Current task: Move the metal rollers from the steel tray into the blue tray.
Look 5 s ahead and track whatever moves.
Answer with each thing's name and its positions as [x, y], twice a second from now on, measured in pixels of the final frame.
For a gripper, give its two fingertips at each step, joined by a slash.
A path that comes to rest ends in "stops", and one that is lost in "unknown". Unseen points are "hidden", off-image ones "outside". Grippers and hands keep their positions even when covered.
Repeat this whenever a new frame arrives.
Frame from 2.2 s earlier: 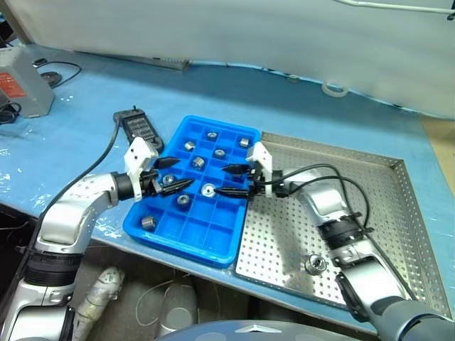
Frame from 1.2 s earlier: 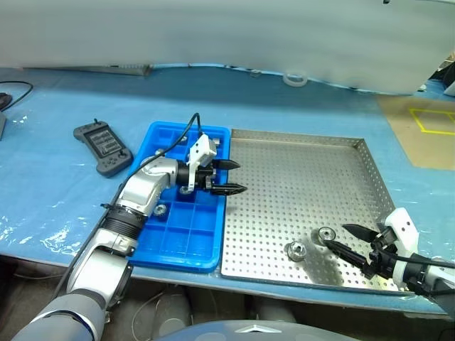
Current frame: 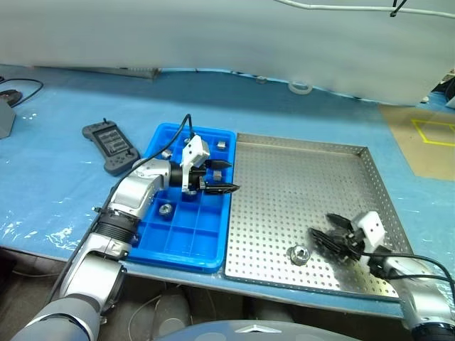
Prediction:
metal roller: [344, 249] [382, 259] [348, 211] [269, 180] [221, 186] hidden hidden hidden hidden hidden hidden
metal roller: [300, 255] [301, 255] [298, 251] [305, 258] [315, 268] [317, 275] [313, 273] hidden hidden hidden hidden
left gripper: [233, 165]/[240, 187] [232, 164]/[240, 186] [229, 161]/[236, 184] [196, 159]/[206, 181] [151, 180]/[168, 198] [151, 181]/[169, 200] [156, 175]/[172, 194] [160, 175]/[175, 195] [169, 168]/[183, 188] [189, 153]/[202, 175] [211, 138]/[224, 163]
right gripper: [326, 215]/[309, 229] [359, 238]/[349, 248] [320, 189]/[310, 199] [244, 163]/[238, 176] [194, 181]/[192, 196] [190, 202]/[187, 214] [184, 207]/[180, 218] [179, 211]/[171, 223] [183, 202]/[171, 219] [199, 171]/[190, 182] [212, 139]/[206, 144]

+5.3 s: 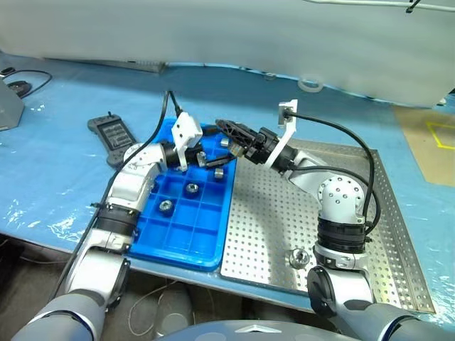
metal roller: [237, 148] [231, 152] [230, 145] [237, 136] [239, 134] [234, 136] [230, 140] [220, 137] [197, 155] [187, 180] [197, 192]
left gripper: [225, 129]/[237, 156] [222, 124]/[230, 158] [220, 116]/[229, 152] [218, 110]/[227, 145] [217, 111]/[227, 145] [233, 114]/[248, 148] [239, 129]/[250, 150] [230, 129]/[238, 147] [211, 152]/[215, 167] [206, 180]/[207, 191] [213, 192]/[214, 204]
right gripper: [219, 120]/[215, 121] [212, 124]/[209, 126] [213, 115]/[208, 117] [222, 107]/[217, 109] [225, 103]/[219, 105] [219, 105]/[214, 107] [216, 105]/[211, 107] [221, 105]/[215, 108] [236, 120]/[228, 124] [246, 131]/[236, 139] [246, 134]/[236, 141]

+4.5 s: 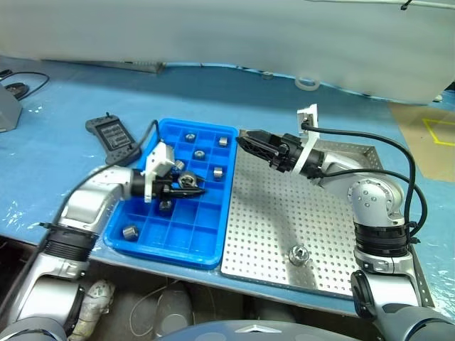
metal roller: [187, 180] [197, 192] [206, 207] [208, 214] [210, 216] stops
metal roller: [299, 255] [298, 255] [298, 254] [298, 255] [299, 256] [300, 257] [301, 259] [303, 262] stops
left gripper: [206, 180]/[207, 191] [213, 192]/[214, 204] [217, 200]/[220, 219] [218, 192]/[222, 215] [220, 184]/[223, 207] [220, 178]/[224, 202] [221, 179]/[225, 203] [222, 180]/[226, 204] stops
right gripper: [246, 131]/[236, 139] [246, 134]/[236, 141] [246, 136]/[234, 141] [256, 156]/[245, 165] [279, 204]/[272, 225] [297, 242]/[292, 272] [299, 242]/[295, 263] [302, 242]/[299, 254] [306, 242]/[304, 248] [314, 242]/[309, 260] [321, 242]/[313, 272]

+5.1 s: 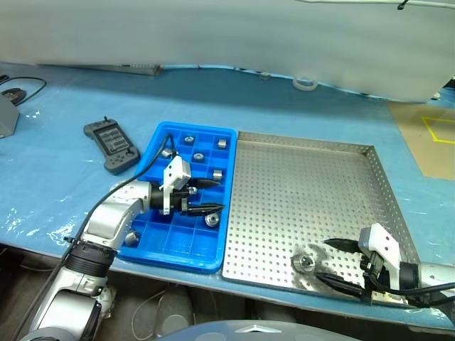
metal roller: [211, 219] [211, 219] [212, 219] [215, 217] hidden hidden hidden hidden hidden [225, 221] [223, 217]
metal roller: [304, 263] [304, 263] [304, 263] [305, 264] [301, 260] [298, 256] [292, 254] [287, 239] [283, 174] [199, 187] [181, 212]
left gripper: [221, 183]/[225, 207] [220, 184]/[224, 208] [219, 186]/[223, 210] [231, 186]/[234, 209] [268, 211]/[267, 237] [305, 237]/[299, 265] [303, 241]/[299, 268] [299, 237]/[298, 255] [296, 168]/[301, 184] [212, 180]/[215, 195] [193, 206]/[198, 220]
right gripper: [323, 242]/[314, 274] [322, 239]/[312, 271] [313, 220]/[303, 245] [299, 165]/[295, 167] [331, 170]/[327, 174] [363, 174]/[359, 182] [367, 191]/[365, 198] [360, 194]/[358, 201] [332, 175]/[314, 172] [271, 159]/[258, 172] [252, 159]/[240, 176]

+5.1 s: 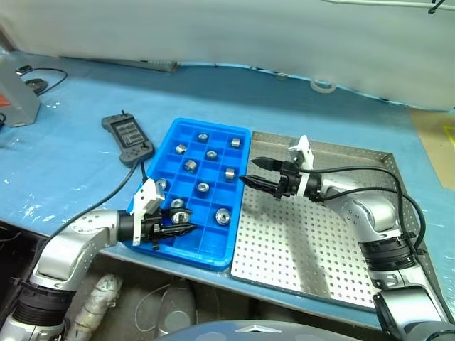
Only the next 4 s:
metal roller: [181, 218] [181, 229] [184, 240] [186, 240] [184, 241] stops
left gripper: [193, 212]/[198, 226] [190, 211]/[196, 227] [179, 163]/[192, 181] [183, 131]/[203, 139] [189, 127]/[208, 136] [195, 123]/[214, 133] [201, 120]/[219, 131] [202, 123]/[220, 134] [203, 125]/[221, 136]
right gripper: [250, 160]/[239, 177] [255, 164]/[242, 180] [256, 152]/[241, 165] [256, 127]/[238, 135] [265, 129]/[246, 135] [274, 130]/[253, 135] [281, 132]/[259, 136] stops

